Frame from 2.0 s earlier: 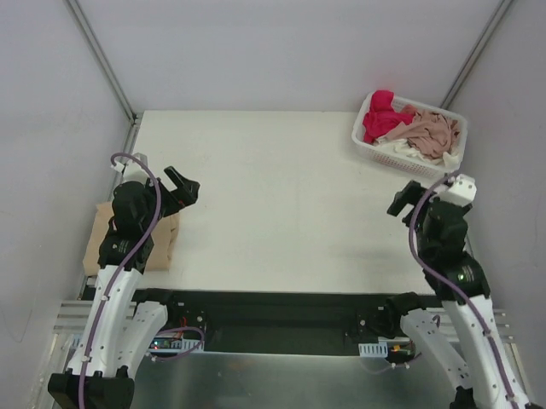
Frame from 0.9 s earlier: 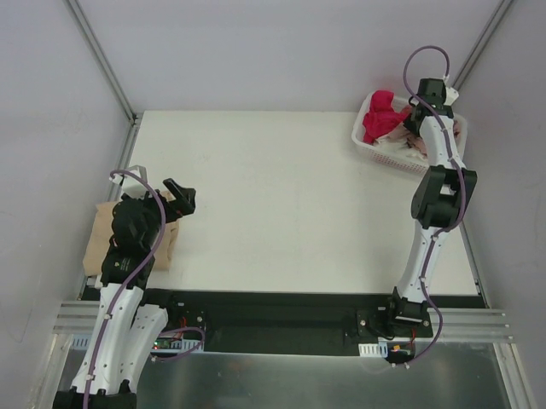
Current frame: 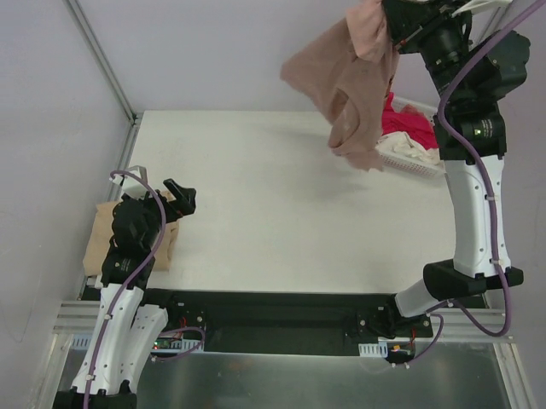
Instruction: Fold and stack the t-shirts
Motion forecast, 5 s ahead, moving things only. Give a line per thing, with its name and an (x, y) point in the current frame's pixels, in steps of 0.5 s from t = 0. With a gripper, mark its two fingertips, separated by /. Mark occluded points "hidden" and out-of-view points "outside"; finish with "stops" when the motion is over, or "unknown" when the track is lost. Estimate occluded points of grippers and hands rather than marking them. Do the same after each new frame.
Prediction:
pink printed t-shirt: (350, 82) (341, 166) (336, 227) (345, 222) (348, 220) (348, 220) (348, 220) (352, 216) (350, 215) (335, 207) (342, 225)
robot's left gripper: (165, 196)/(193, 188) (166, 197)/(194, 189) (184, 206)/(209, 197) (201, 236)/(221, 224) (215, 249)/(235, 238) (220, 253)/(242, 243) (224, 255)/(248, 245) (248, 255)/(269, 253) (272, 252)/(274, 252) (258, 206)/(258, 206) (157, 153)/(158, 154)
robot's right gripper: outside (334, 93)/(337, 93) (384, 168)/(415, 177) (290, 242)/(319, 233) (271, 265)/(293, 258) (285, 266)/(297, 263) (290, 266)/(291, 266) (353, 209)/(353, 209) (374, 207)/(374, 207) (412, 179)/(412, 179) outside

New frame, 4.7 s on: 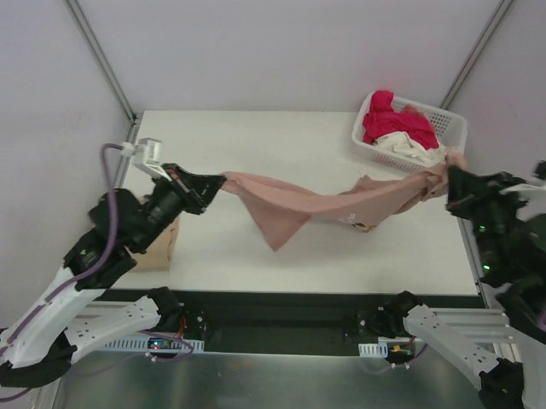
pink printed t-shirt: (328, 203) (350, 237) (293, 219) (292, 232) (293, 236) (291, 235) (286, 207) (283, 195) stops
robot's left gripper: (226, 176)/(226, 176) (117, 158)/(117, 159) (152, 106)/(153, 106) (178, 160)/(207, 154) (206, 202)/(235, 195) (206, 214)/(233, 206) (202, 187)/(226, 176) (207, 165)/(231, 155) (187, 227)/(214, 213) (178, 256)/(197, 242) (183, 247)/(192, 240)
robot's right gripper: (453, 166)/(453, 166) outside (443, 81)/(443, 81) (317, 146)/(342, 144) (329, 170)/(358, 169) (323, 199)/(349, 199) (308, 168)/(332, 171) (307, 159)/(330, 161) (320, 208)/(348, 205) (327, 246)/(355, 244) (334, 262)/(363, 259)

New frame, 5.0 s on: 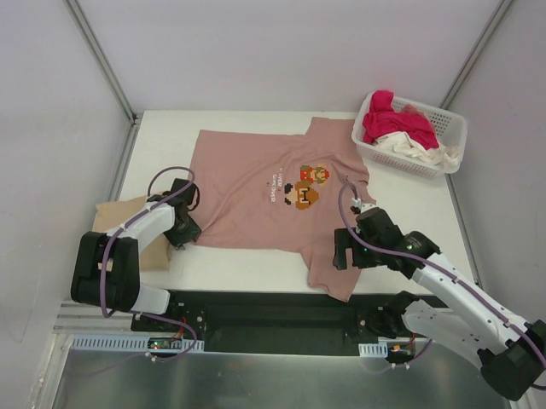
pink printed t-shirt: (283, 194) (283, 194) (285, 196) (289, 210) (290, 213) (290, 210) (290, 206) (290, 206) (290, 206) (290, 210) (293, 230)
robot's left gripper: (183, 247)/(192, 240) (188, 240)/(189, 239) (189, 242)/(189, 242) (191, 255)/(192, 254) (190, 259)/(190, 259) (196, 227)/(196, 226) (198, 216)/(199, 216) (189, 214)/(211, 193) (212, 223)/(236, 206) (214, 239)/(238, 223) (210, 265)/(234, 247)
robot's right gripper: (334, 262)/(363, 259) (325, 299)/(348, 286) (333, 285)/(334, 284) (352, 308)/(352, 308) (360, 296)/(360, 296) (361, 242)/(361, 242) (350, 207)/(352, 206) (341, 193)/(367, 181) (324, 241)/(350, 239) (330, 248)/(357, 248) (338, 265)/(367, 267)

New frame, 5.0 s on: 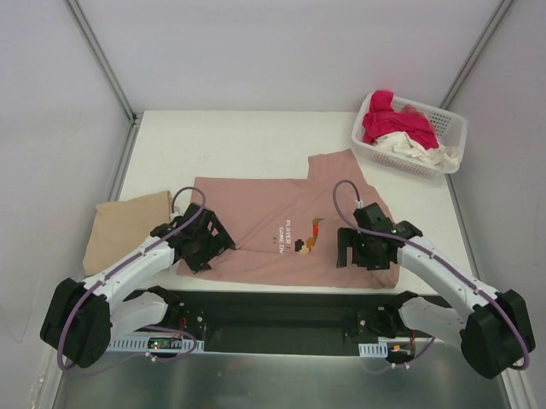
pink printed t-shirt: (293, 230) (293, 230) (293, 230) (293, 230) (293, 230) (293, 231) (292, 234) (291, 241) (291, 245) stops
robot's left gripper: (210, 265)/(234, 247) (200, 194)/(228, 179) (183, 177)/(205, 167) (186, 182)/(204, 174) (193, 183)/(200, 180) (196, 186)/(197, 186) (192, 185)/(192, 185) (190, 207)/(191, 207) (188, 216)/(188, 215) (187, 227)/(188, 226) (178, 237)/(193, 226)
robot's right gripper: (338, 265)/(367, 267) (334, 187)/(365, 187) (315, 146)/(341, 144) (312, 152)/(335, 149) (315, 157)/(339, 156) (326, 158)/(327, 158) (324, 155)/(325, 155) (342, 187)/(344, 187) (354, 199)/(356, 199) (350, 233)/(352, 233) (335, 262)/(364, 266)

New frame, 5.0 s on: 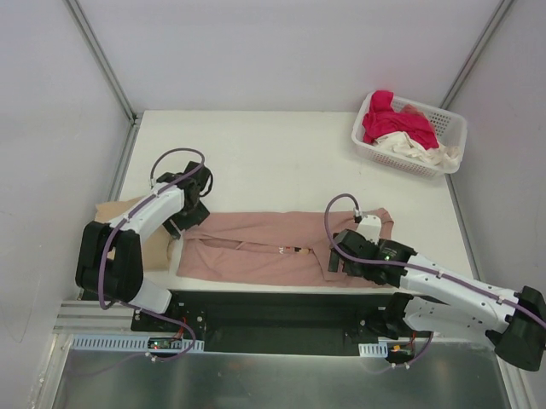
pink printed t-shirt: (289, 249) (289, 249) (289, 249) (289, 249) (289, 249) (289, 249) (289, 249) (289, 249) (289, 249) (288, 248) (274, 238)
robot's left gripper: (176, 237)/(195, 224) (198, 230)/(226, 215) (204, 245)/(231, 232) (203, 248)/(230, 236) (203, 249)/(230, 236) (203, 248)/(230, 235) (203, 248)/(230, 235) (202, 249)/(229, 236) (202, 248)/(229, 235) (209, 242)/(236, 230) (209, 253)/(235, 240)
robot's right gripper: (334, 262)/(364, 265) (334, 246)/(365, 246) (343, 259)/(362, 258) (362, 260)/(365, 261) (362, 258)/(373, 261) (352, 251)/(369, 254) (359, 253)/(364, 254) (379, 257)/(379, 257) (373, 260)/(394, 276) (346, 246)/(373, 258) (313, 218)/(339, 225)

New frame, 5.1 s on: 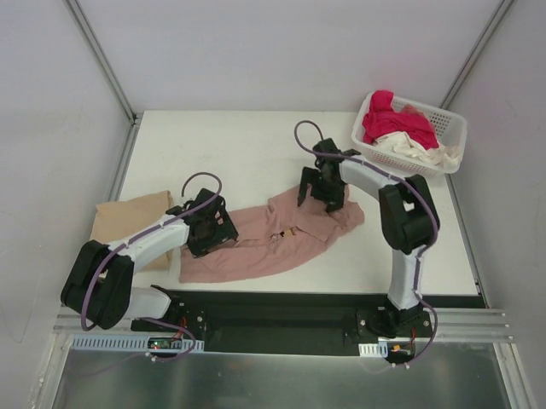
pink printed t-shirt: (271, 236) (263, 217) (276, 207) (276, 207) (277, 205) (280, 200) (280, 200) (280, 202) (280, 203) (281, 213) (280, 205)
robot's left gripper: (209, 254)/(235, 240) (249, 264)/(275, 250) (281, 261)/(308, 251) (244, 262)/(274, 257) (223, 279)/(253, 272) (230, 277)/(256, 268) (250, 282)/(257, 280) (255, 288)/(256, 287) (255, 288)/(256, 288) (251, 302)/(251, 302) (259, 281)/(259, 281)
robot's right gripper: (300, 205)/(325, 211) (261, 150)/(280, 161) (287, 127)/(304, 138) (285, 158)/(311, 159) (280, 204)/(305, 202) (282, 194)/(307, 193) (307, 211)/(334, 212) (312, 267)/(337, 269) (318, 275)/(326, 276) (320, 297)/(320, 297) (320, 269)/(320, 269)

